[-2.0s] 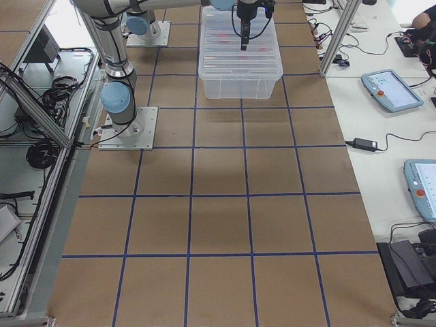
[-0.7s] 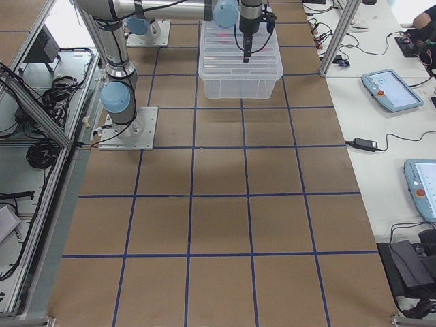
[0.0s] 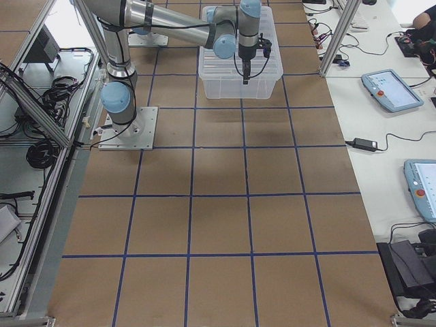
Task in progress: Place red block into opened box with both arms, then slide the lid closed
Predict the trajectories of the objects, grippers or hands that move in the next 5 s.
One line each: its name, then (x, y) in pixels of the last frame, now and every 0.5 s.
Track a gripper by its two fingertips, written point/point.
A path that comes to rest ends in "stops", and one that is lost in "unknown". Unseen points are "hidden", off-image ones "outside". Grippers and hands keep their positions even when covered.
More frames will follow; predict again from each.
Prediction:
clear plastic box lid: (240, 40) (240, 42) (240, 43) (242, 48) (242, 55) (242, 59) (242, 64) stops
black robot gripper: (245, 84)/(245, 82) (246, 88)/(246, 85) (246, 91)/(246, 88) (247, 98)/(247, 95) (247, 106)/(247, 103) (248, 111)/(248, 108) (248, 116)/(248, 113) (249, 117)/(249, 114) (249, 110)/(249, 107) (249, 81)/(249, 79) (248, 60)/(248, 58)

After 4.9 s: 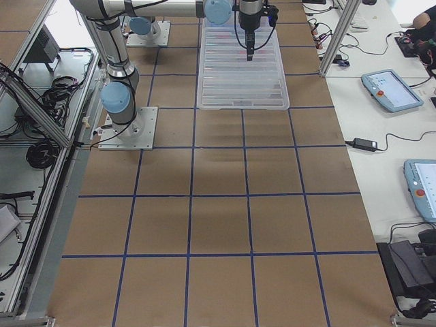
clear plastic box lid: (242, 66) (242, 66) (242, 66) (242, 66) (242, 66) (242, 66) (242, 66) (242, 66) (242, 63) (242, 57) (242, 51)
black robot gripper: (249, 61)/(249, 59) (244, 59)/(244, 57) (239, 57)/(239, 55) (240, 65)/(240, 63) (243, 78)/(243, 75) (243, 96)/(243, 93) (239, 122)/(239, 119) (235, 131)/(236, 128) (235, 127)/(236, 124) (237, 118)/(238, 115) (239, 108)/(240, 105)

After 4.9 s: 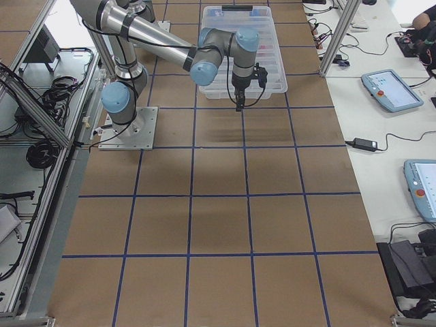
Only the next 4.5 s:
clear plastic box lid: (242, 52) (241, 48) (241, 44) (240, 40) stops
black robot gripper: (238, 112)/(239, 109) (241, 99)/(241, 96) (243, 86)/(243, 84) (245, 73)/(245, 70) (240, 52)/(240, 50) (242, 51)/(242, 49) stops

